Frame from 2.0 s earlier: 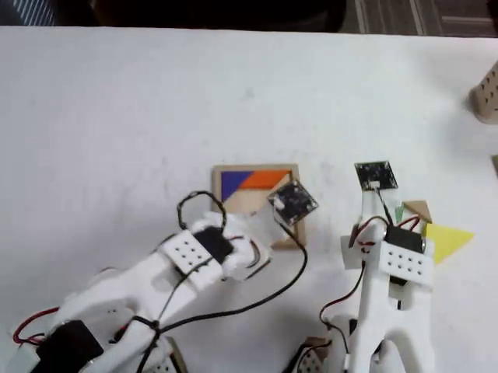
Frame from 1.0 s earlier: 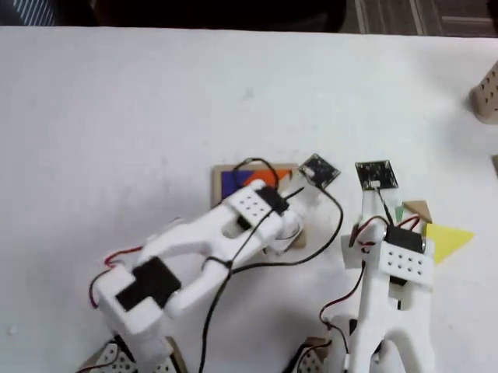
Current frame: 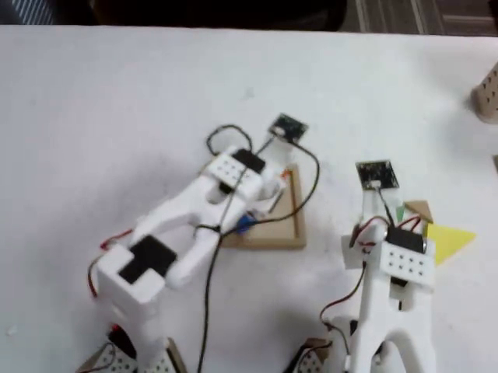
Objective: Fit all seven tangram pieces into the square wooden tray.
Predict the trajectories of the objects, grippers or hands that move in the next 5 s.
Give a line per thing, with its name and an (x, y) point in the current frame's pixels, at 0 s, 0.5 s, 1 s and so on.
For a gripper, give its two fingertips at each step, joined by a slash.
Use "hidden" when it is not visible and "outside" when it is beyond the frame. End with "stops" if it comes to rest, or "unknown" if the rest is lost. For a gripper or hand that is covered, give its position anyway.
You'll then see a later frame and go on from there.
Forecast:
small blue triangle: (244, 222) hidden hidden hidden hidden hidden hidden (223, 215) stops
left gripper: (256, 215)/(248, 211) (263, 224)/(255, 218) (259, 228)/(251, 221) (250, 225)/(242, 219) (249, 222)/(241, 215) (246, 221)/(238, 216) (239, 217)/(231, 212) (236, 212)/(228, 207) (234, 212)/(226, 207) (229, 209)/(222, 205) (235, 211)/(228, 206)

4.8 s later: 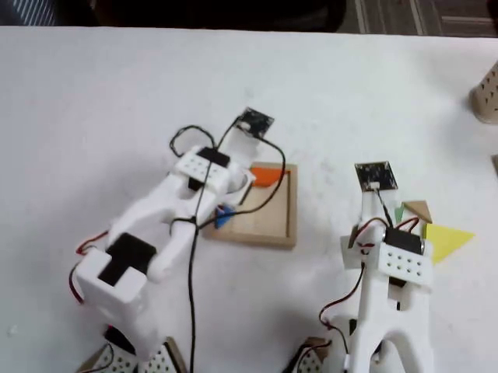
green square: (389, 210) (389, 210) (389, 210) (389, 210) hidden hidden (389, 210) (389, 210) (389, 209) (371, 204) (340, 196)
left gripper: (226, 207)/(219, 203) (249, 215)/(241, 210) (240, 219)/(232, 214) (244, 219)/(236, 214) (225, 209)/(217, 204) (212, 200)/(204, 196) (202, 193)/(193, 190) (198, 190)/(188, 188) (198, 190)/(188, 188) (194, 188)/(184, 186) (187, 185)/(178, 184)
right gripper: (362, 243)/(373, 242) (362, 243)/(373, 242) (362, 243)/(373, 242) (362, 243)/(373, 242) (369, 241)/(383, 241) (373, 227)/(394, 229) (376, 210)/(405, 215) (375, 204)/(405, 211) (375, 205)/(402, 211) (358, 201)/(383, 205) (327, 194)/(352, 196)

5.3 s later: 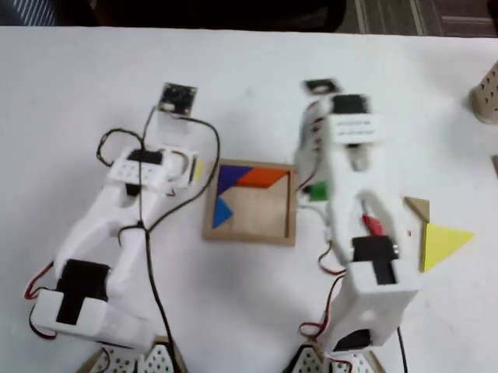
green square: (321, 191) hidden hidden (247, 202) (247, 202) hidden hidden hidden hidden hidden (233, 195)
left gripper: (184, 183)/(174, 182) (174, 179)/(164, 178) (166, 176)/(156, 175) (176, 180)/(167, 178) (210, 195)/(201, 192) (255, 220)/(247, 214) (258, 222)/(250, 216) (249, 214)/(241, 208) (245, 211)/(237, 205) (236, 206)/(228, 201) (200, 195)/(190, 191)
right gripper: (308, 190)/(334, 190) (268, 200)/(291, 192) (235, 208)/(258, 193) (272, 202)/(296, 192) (317, 203)/(340, 199) (342, 211)/(363, 210) (342, 211)/(363, 210) (342, 211)/(363, 210) (342, 212)/(363, 210) (349, 211)/(370, 210) (389, 203)/(409, 202)

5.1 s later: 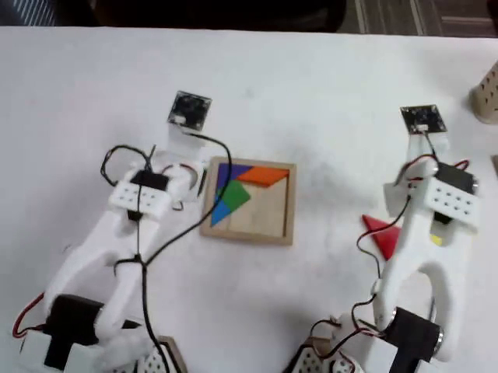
small brown triangle: hidden hidden hidden hidden hidden hidden hidden hidden (349, 188) (297, 182) (278, 177)
left gripper: (192, 193)/(183, 190) (186, 189)/(177, 186) (181, 185)/(171, 183) stops
right gripper: (397, 201)/(417, 200) (404, 200)/(423, 194) (412, 200)/(428, 187) (407, 206)/(426, 196) (415, 214)/(431, 201) (419, 213)/(431, 203) (417, 203)/(431, 196) (405, 192)/(420, 189) (340, 184)/(356, 184) (288, 180)/(305, 179) (268, 175)/(286, 175)

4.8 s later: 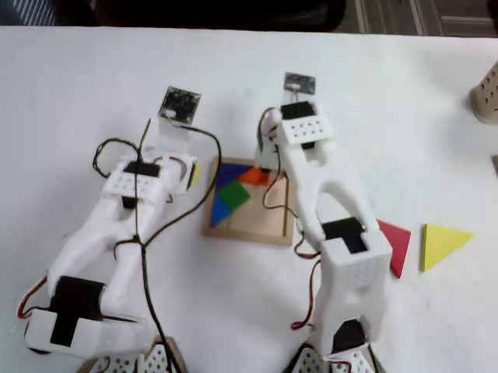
small brown triangle: (282, 178) (271, 176) (272, 176) (272, 176) hidden hidden hidden hidden hidden hidden hidden
left gripper: (181, 185)/(171, 183) (181, 185)/(171, 183) (189, 186)/(179, 184) (230, 190)/(220, 188) (263, 191)/(253, 190) (278, 184)/(269, 182) (293, 184)/(283, 182) (287, 193)/(278, 190) (280, 193)/(271, 191) (281, 192)/(271, 189) (292, 193)/(282, 190)
right gripper: (273, 176)/(290, 176) (261, 174)/(279, 173) (279, 178)/(298, 176) (345, 208)/(364, 207) (357, 220)/(377, 220) stops

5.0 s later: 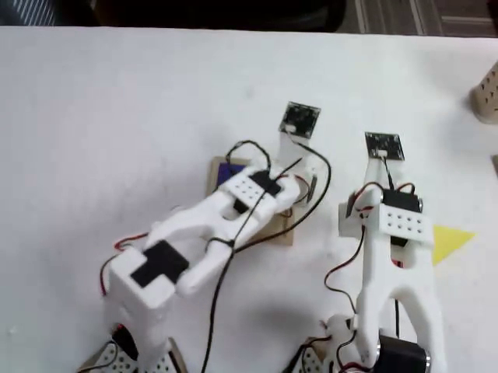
left gripper: (292, 193)/(282, 190) (283, 206)/(273, 203) (282, 205)/(273, 202) (286, 198)/(277, 196) (281, 202)/(271, 200) (279, 202)/(269, 199) (279, 197)/(270, 195) (274, 209)/(265, 206) (269, 225)/(260, 221) (260, 224)/(251, 220) (246, 220)/(237, 217)

